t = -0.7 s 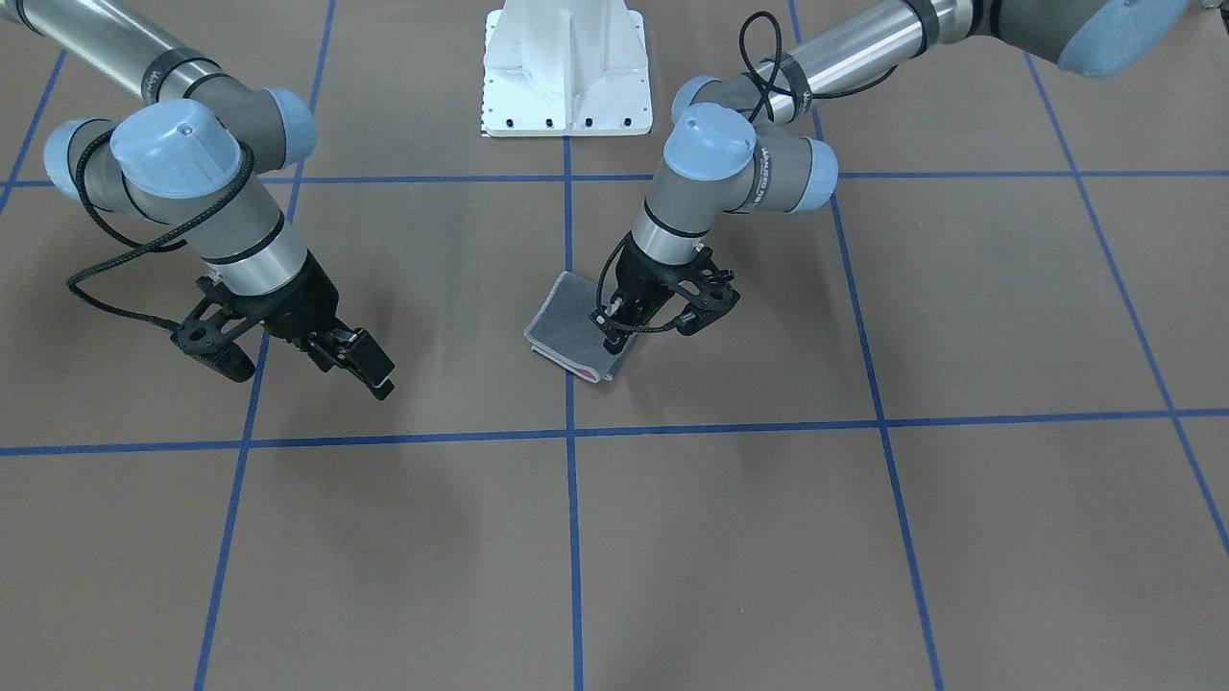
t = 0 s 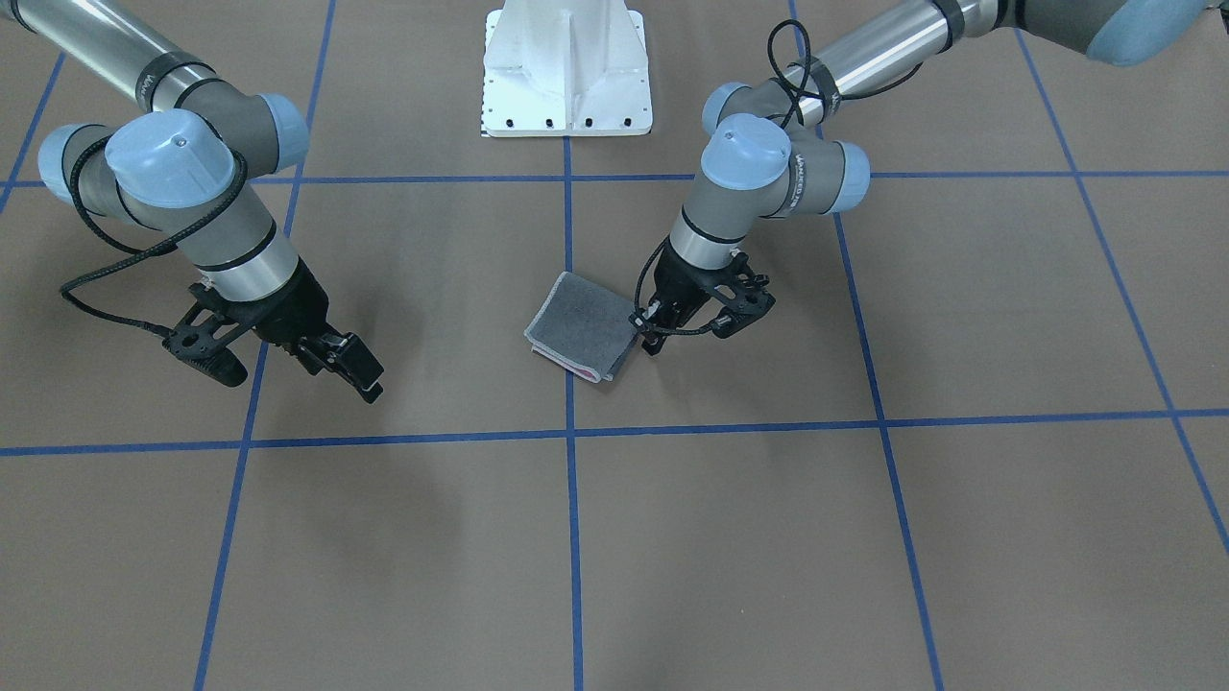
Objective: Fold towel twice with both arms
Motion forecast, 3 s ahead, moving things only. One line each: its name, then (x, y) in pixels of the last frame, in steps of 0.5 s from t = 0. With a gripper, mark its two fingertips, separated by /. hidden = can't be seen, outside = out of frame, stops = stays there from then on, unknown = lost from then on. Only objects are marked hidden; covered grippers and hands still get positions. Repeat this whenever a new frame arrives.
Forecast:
robot's left gripper: (664, 343)/(663, 343) (722, 327)/(720, 329) (896, 282)/(858, 294) (1104, 236)/(1037, 234) (1182, 203)/(1111, 189) (1213, 198)/(1148, 189) outside/(1170, 193)
robot's right gripper: (371, 396)/(319, 371) (345, 404)/(294, 377) (233, 379)/(176, 361) (21, 317)/outside outside outside outside

